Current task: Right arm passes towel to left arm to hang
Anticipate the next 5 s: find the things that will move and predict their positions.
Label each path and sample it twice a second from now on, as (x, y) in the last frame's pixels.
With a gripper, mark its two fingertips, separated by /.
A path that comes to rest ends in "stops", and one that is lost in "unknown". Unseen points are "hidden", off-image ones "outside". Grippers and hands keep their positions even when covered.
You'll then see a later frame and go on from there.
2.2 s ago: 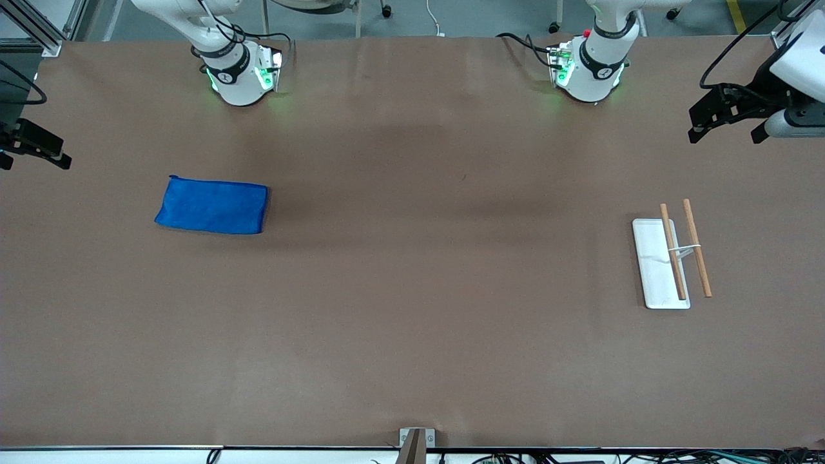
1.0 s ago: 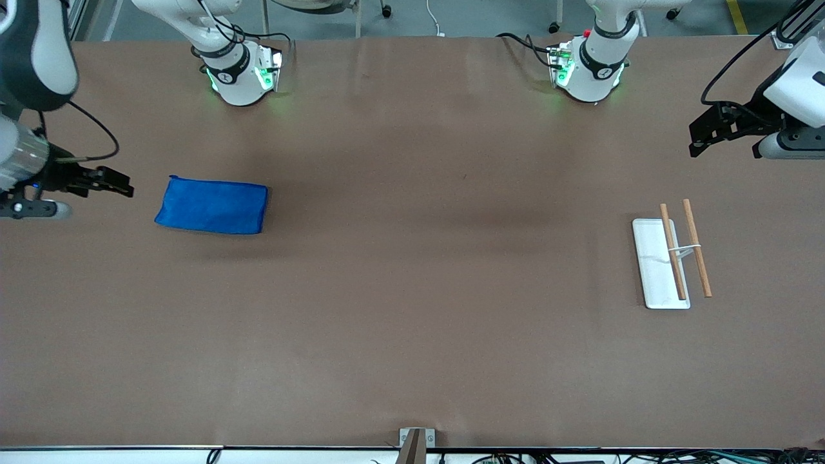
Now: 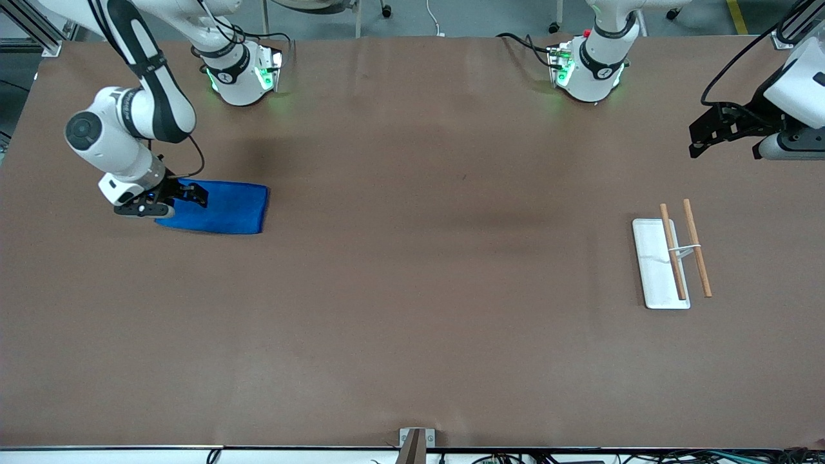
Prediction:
blue towel: (213, 206) (213, 206) (214, 206) (214, 207) (214, 205) (192, 201) (215, 202) (275, 196) (337, 182) (393, 159) (420, 150)
robot's left gripper: (693, 154)/(751, 155) (695, 153)/(754, 154) (695, 153)/(754, 154) (696, 153)/(754, 154) (697, 154)/(755, 154) (679, 155)/(735, 159) (593, 155)/(629, 171) (523, 148)/(536, 167) (463, 152)/(463, 169) (440, 177)/(432, 190) (429, 181)/(420, 191)
robot's right gripper: (173, 203)/(203, 204) (188, 206)/(216, 206) (192, 205)/(216, 206) (202, 207)/(206, 207) (200, 201)/(203, 201) (181, 195)/(183, 195) (202, 194)/(205, 193) (257, 185)/(259, 184) (330, 164)/(331, 163) (388, 145)/(389, 143) (414, 131)/(415, 129)

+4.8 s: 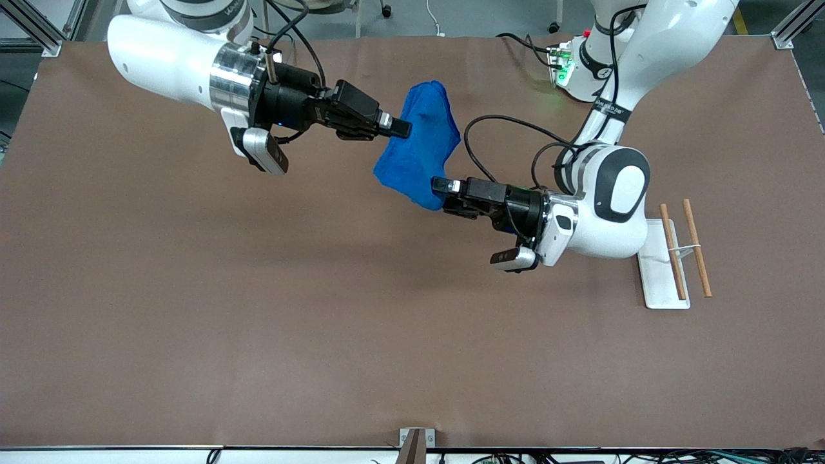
blue towel: (419, 147) (421, 157) (423, 166) (438, 185) (480, 222) (523, 259) (578, 264) (625, 256) (669, 248) (686, 245) (690, 247)
robot's left gripper: (430, 182)/(421, 193) (433, 178)/(425, 187) (443, 186)/(443, 187) (462, 197)/(461, 197) (499, 217)/(499, 217) (540, 238)/(540, 238) (599, 244)/(599, 244) (663, 236)/(664, 236) (714, 226)/(715, 226) (742, 222)/(743, 221) (738, 235)/(740, 235)
robot's right gripper: (411, 133)/(412, 131) (414, 133)/(415, 131) (416, 143)/(417, 141) (395, 163)/(400, 150) (323, 214)/(343, 198) (189, 245)/(224, 239) (92, 240)/(136, 243) (65, 197)/(113, 198) (35, 169)/(85, 168) (6, 162)/(59, 161) (22, 159)/(73, 157)

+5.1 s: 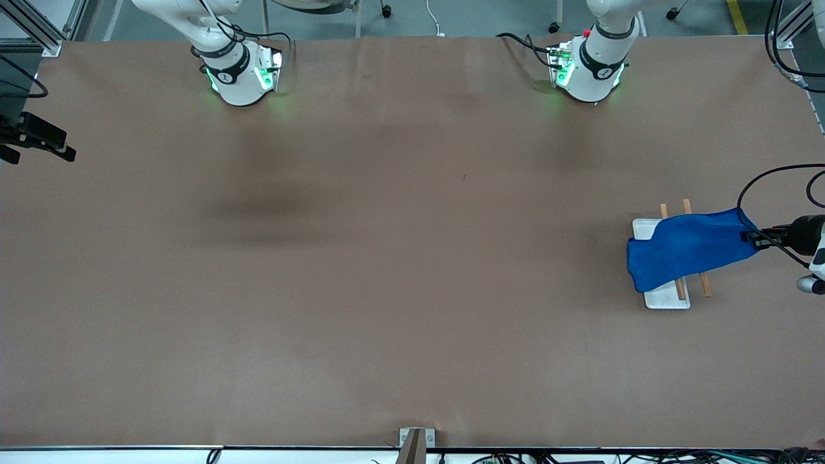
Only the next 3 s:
blue towel: (691, 247) (684, 249) (677, 251) (670, 252) stops
robot's left gripper: (743, 236)/(745, 236) (751, 242)/(753, 242) (759, 245)/(763, 244) (757, 251)/(780, 249) (742, 246)/(784, 239) (738, 222)/(787, 219) (732, 185)/(789, 186)
robot's right gripper: (20, 159)/(72, 157) (20, 167)/(72, 164) (24, 179)/(76, 176) (27, 181)/(78, 178) stops

